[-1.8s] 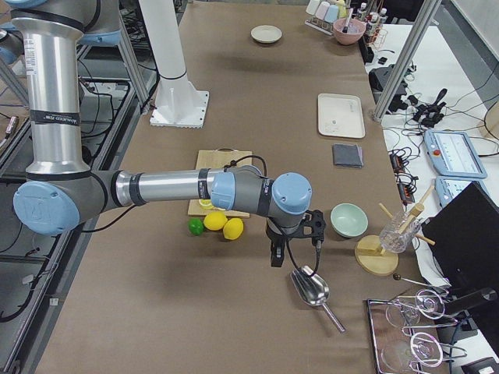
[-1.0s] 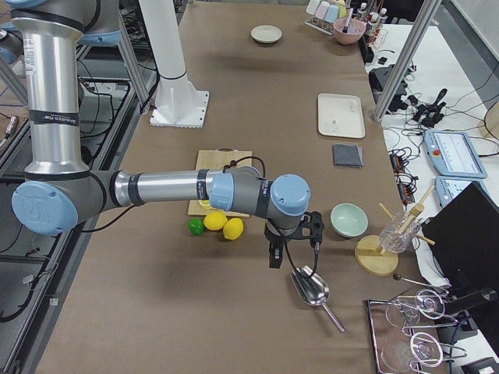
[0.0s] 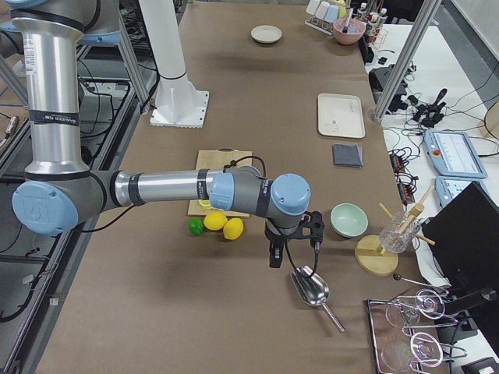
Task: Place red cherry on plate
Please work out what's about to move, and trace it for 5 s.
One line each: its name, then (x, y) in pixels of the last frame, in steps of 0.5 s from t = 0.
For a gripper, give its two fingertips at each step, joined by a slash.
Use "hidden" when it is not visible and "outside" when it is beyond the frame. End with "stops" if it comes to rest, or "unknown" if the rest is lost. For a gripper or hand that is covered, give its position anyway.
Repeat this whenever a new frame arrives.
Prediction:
robot's left gripper: outside outside outside outside (271, 5)/(267, 7) (269, 16)/(266, 20) (265, 22)/(262, 26) (263, 23)/(260, 27) (262, 26)/(260, 28) (262, 27)/(262, 28) (275, 30)/(275, 30)
robot's right gripper: (275, 232)/(273, 261) (274, 233)/(272, 261) (273, 233)/(272, 262) (272, 233)/(271, 262) (269, 236)/(268, 265) stops

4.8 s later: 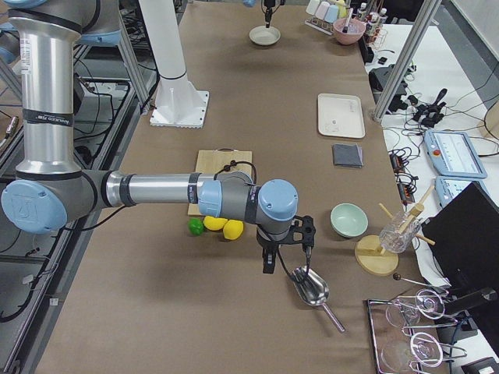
round cream plate: (264, 35) (277, 52) (289, 69) (292, 83) (283, 95) (275, 106) stops
robot's left gripper: (268, 28)/(268, 29) (288, 31)/(287, 31) (295, 54)/(295, 54) (289, 80)/(289, 80) (277, 94)/(276, 94) (275, 96)/(275, 96) (274, 94)/(274, 95) (277, 83)/(275, 88) (287, 74)/(286, 79) (293, 68)/(290, 74) (295, 65)/(291, 72)
robot's right gripper: (269, 237)/(267, 266) (269, 237)/(268, 266) (273, 229)/(273, 258) (276, 219)/(277, 248) (283, 187)/(284, 212) (283, 164)/(283, 187) (280, 155)/(281, 176) (276, 145)/(276, 164) (264, 134)/(264, 152) (251, 137)/(252, 154) (239, 148)/(241, 165)

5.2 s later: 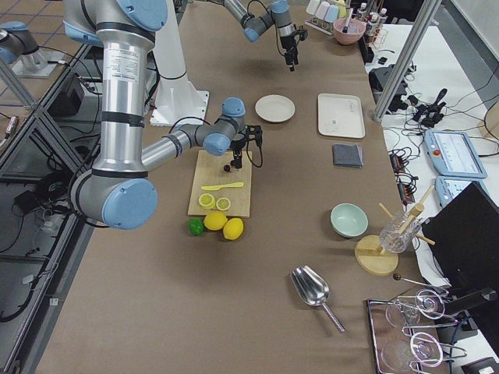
pair of dark red cherries: (230, 165) (230, 165) (230, 165) (237, 159) (248, 146) (265, 119) (272, 112) stops
robot's left gripper: (295, 65)/(291, 72) (295, 65)/(291, 72) (294, 65)/(291, 72) (294, 65)/(290, 71) (296, 62)/(293, 68) (301, 54)/(297, 60) (303, 50)/(300, 57) (306, 48)/(302, 55) (306, 47)/(302, 54) (305, 45)/(301, 52) (311, 21)/(307, 28)
robot's right gripper: (237, 152)/(238, 169) (235, 156)/(236, 171) (234, 160)/(235, 170) (240, 160)/(240, 164) (255, 137)/(256, 141) (271, 114)/(271, 118) (284, 109)/(284, 112) (280, 107)/(280, 110) (277, 103)/(276, 111) (280, 96)/(276, 109) (285, 120)/(281, 135)

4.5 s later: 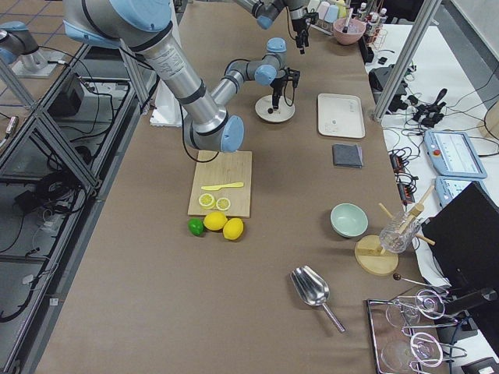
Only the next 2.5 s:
robot's left gripper: (305, 45)/(301, 52) (311, 21)/(307, 28) outside/(304, 2) outside outside outside
robot's right gripper: (280, 96)/(276, 109) (285, 120)/(281, 136) (293, 184)/(294, 206) (278, 259)/(280, 290) (264, 275)/(265, 309) (263, 275)/(263, 309)

